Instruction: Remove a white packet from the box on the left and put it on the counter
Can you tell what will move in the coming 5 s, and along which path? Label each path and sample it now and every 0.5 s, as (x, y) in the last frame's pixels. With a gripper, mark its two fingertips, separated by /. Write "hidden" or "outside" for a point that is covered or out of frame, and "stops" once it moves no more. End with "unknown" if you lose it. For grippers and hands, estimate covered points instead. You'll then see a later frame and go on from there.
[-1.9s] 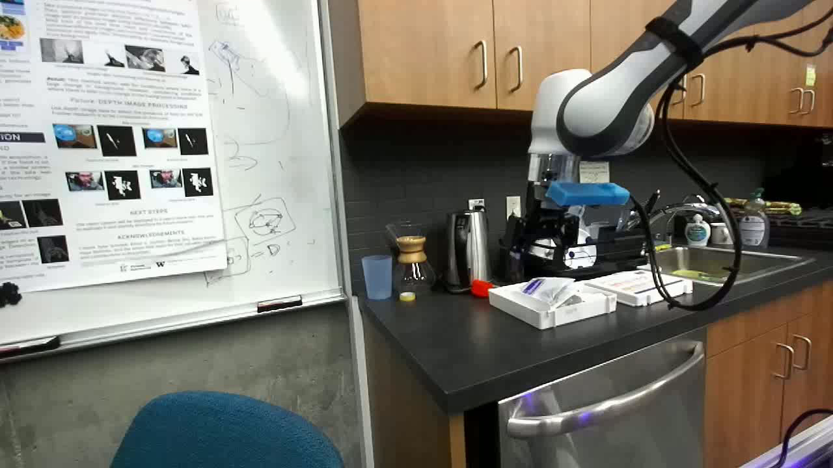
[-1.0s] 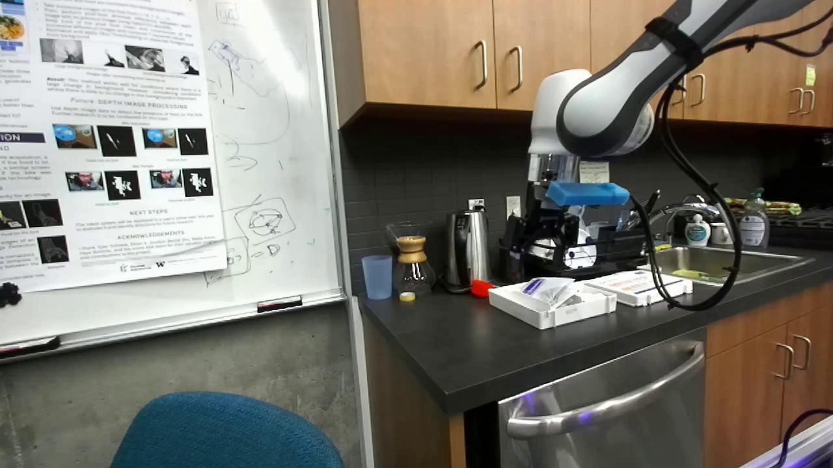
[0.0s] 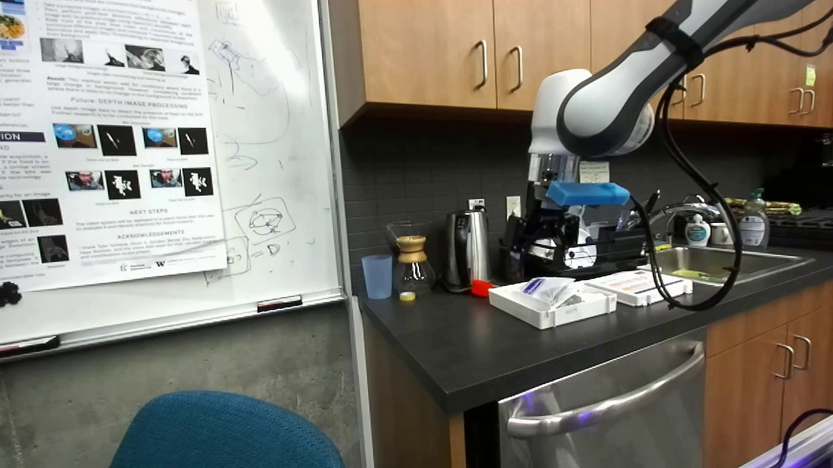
gripper: (554, 266)/(519, 270) (554, 266)/(519, 270) (554, 266)/(519, 270) (554, 266)/(519, 270) (554, 266)/(519, 270) (554, 266)/(519, 270) (554, 266)/(519, 270) (563, 259)/(528, 263) (572, 249)/(538, 252) (577, 243)/(544, 243) (575, 250)/(544, 247)

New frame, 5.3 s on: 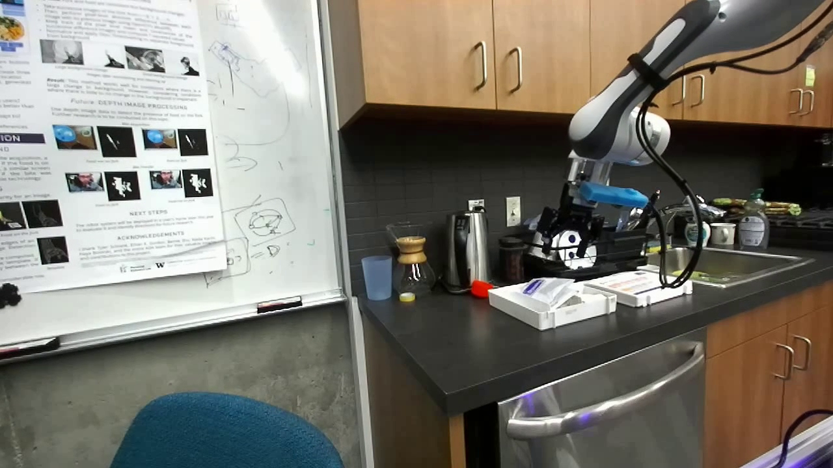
white packet with purple label: (548, 291) (548, 291) (548, 291) (548, 291) (548, 291) (548, 291) (547, 291) (545, 290) (542, 289) (537, 281) (533, 267)
gripper: (576, 256)/(546, 253) (576, 263)/(545, 260) (576, 264)/(545, 261) (577, 268)/(547, 265) (574, 272)/(546, 269) (567, 276)/(540, 271) (563, 282)/(540, 277) (552, 285)/(544, 284) (547, 285)/(547, 285) (543, 275)/(543, 275) (539, 260)/(539, 260)

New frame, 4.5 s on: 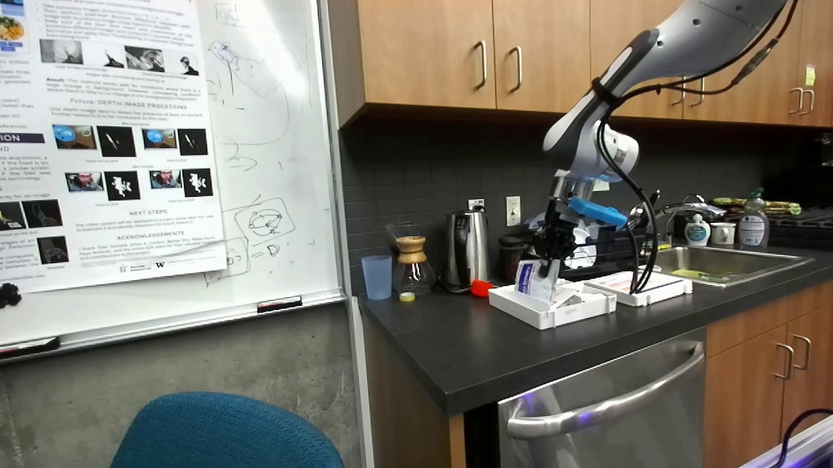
white packet with purple label: (536, 281) (533, 266) (526, 266) (520, 268) (509, 288) (493, 310) (482, 323) (478, 333) stops
gripper: (543, 274)/(543, 274) (539, 259)/(539, 259) (535, 253)/(534, 253) (526, 262)/(526, 261) (517, 279)/(517, 278) (504, 301)/(504, 301) (493, 313)/(492, 313) (498, 313)/(488, 311) (506, 298)/(484, 297) (525, 287)/(497, 289) (549, 277)/(518, 282)

